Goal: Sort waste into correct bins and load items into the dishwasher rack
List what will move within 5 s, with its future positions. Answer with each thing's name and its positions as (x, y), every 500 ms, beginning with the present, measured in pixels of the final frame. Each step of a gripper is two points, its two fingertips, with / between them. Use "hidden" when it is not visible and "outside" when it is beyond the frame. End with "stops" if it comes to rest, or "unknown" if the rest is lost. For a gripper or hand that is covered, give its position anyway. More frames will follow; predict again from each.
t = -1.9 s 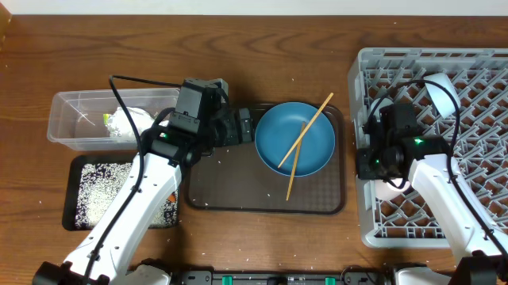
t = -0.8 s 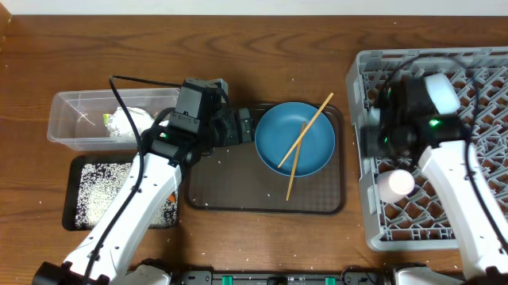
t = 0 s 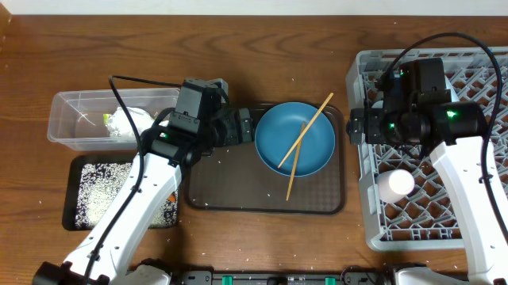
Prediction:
robot's right gripper: (347, 128)/(388, 129) (347, 128)/(388, 129) (347, 128)/(388, 129) (347, 128)/(388, 129) (347, 128)/(388, 129) (334, 114)/(362, 121) (295, 115)/(308, 121) (298, 122)/(310, 129) (302, 122)/(312, 129) (303, 128)/(309, 132) (305, 116)/(306, 116)

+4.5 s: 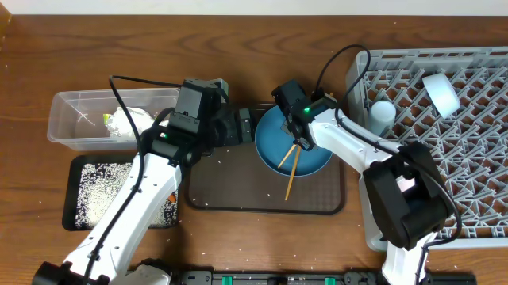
wooden chopstick: (306, 130) (309, 121) (338, 115) (418, 125) (428, 132) (432, 130) (439, 127) (434, 126) (426, 130) (419, 142) (419, 142)
robot's right gripper: (303, 128)/(309, 132) (305, 116)/(306, 116) (336, 112)/(337, 112) (422, 125)/(423, 125) (425, 127)/(425, 127) (432, 129)/(433, 129) (435, 118)/(435, 118) (430, 118)/(430, 118) (421, 126)/(424, 125) (417, 129)/(427, 127) (424, 119)/(424, 119)

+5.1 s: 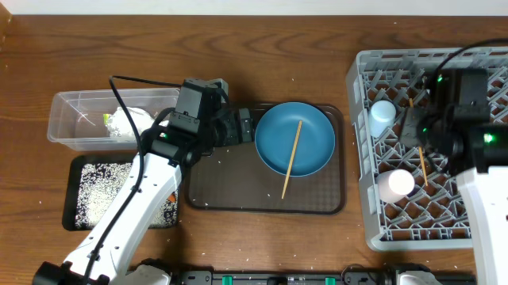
wooden chopstick: (291, 159) (291, 159) (288, 159) (290, 152) (299, 137) (371, 132) (427, 137) (426, 144) (420, 150) stops
robot's right gripper: (412, 125)/(412, 125) (321, 133)/(324, 135) (293, 143)/(301, 147) (288, 154)/(293, 156) (287, 148)/(288, 148) (383, 121)/(384, 121) (437, 130)/(438, 130) (418, 136)/(437, 130) (433, 120)/(449, 120) (370, 142)/(387, 142) (324, 146)/(338, 149)

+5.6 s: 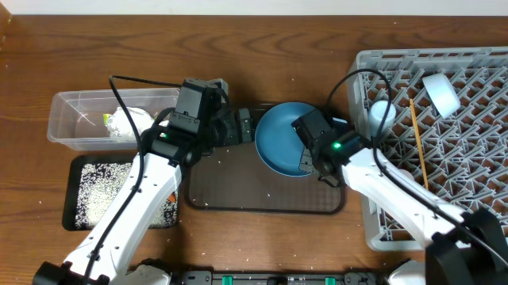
blue plate: (294, 139) (294, 139) (294, 139) (290, 142) (283, 148) (300, 141) (323, 131) hidden hidden hidden hidden
robot's right gripper: (312, 160)/(328, 164) (313, 162)/(333, 167) (307, 161)/(334, 168) (312, 163)/(329, 168) (316, 160)/(318, 161) (315, 156)/(316, 156) (373, 137)/(373, 137) outside outside outside outside

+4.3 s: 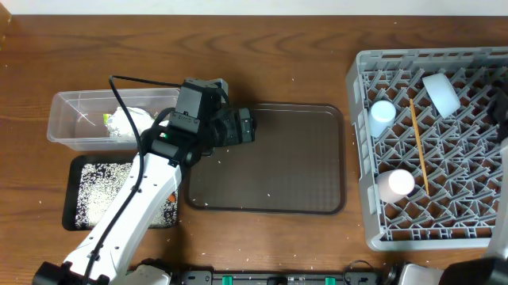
blue plate: hidden hidden hidden hidden (502, 164) (493, 165) hidden (493, 165) (493, 165) (466, 172) (460, 174)
robot's right gripper: outside outside outside outside (485, 128)/(502, 121) (438, 115)/(456, 107) (445, 78)/(456, 79) outside outside (503, 172)/(503, 172) (487, 156)/(488, 158)

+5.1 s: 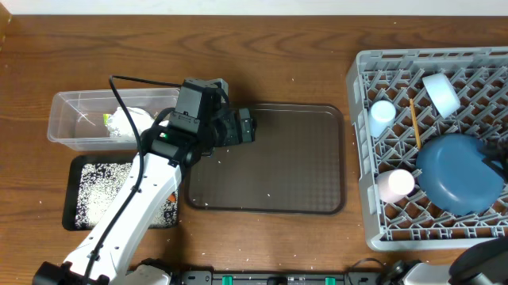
robot's right gripper: (478, 143)/(485, 157) (373, 119)/(410, 120) (369, 125)/(409, 119) (369, 125)/(409, 119) (369, 125)/(409, 119) (369, 125)/(409, 119) (371, 124)/(411, 118) (391, 132)/(443, 120) (414, 195)/(483, 175) (400, 245)/(465, 223) (383, 177)/(433, 166)

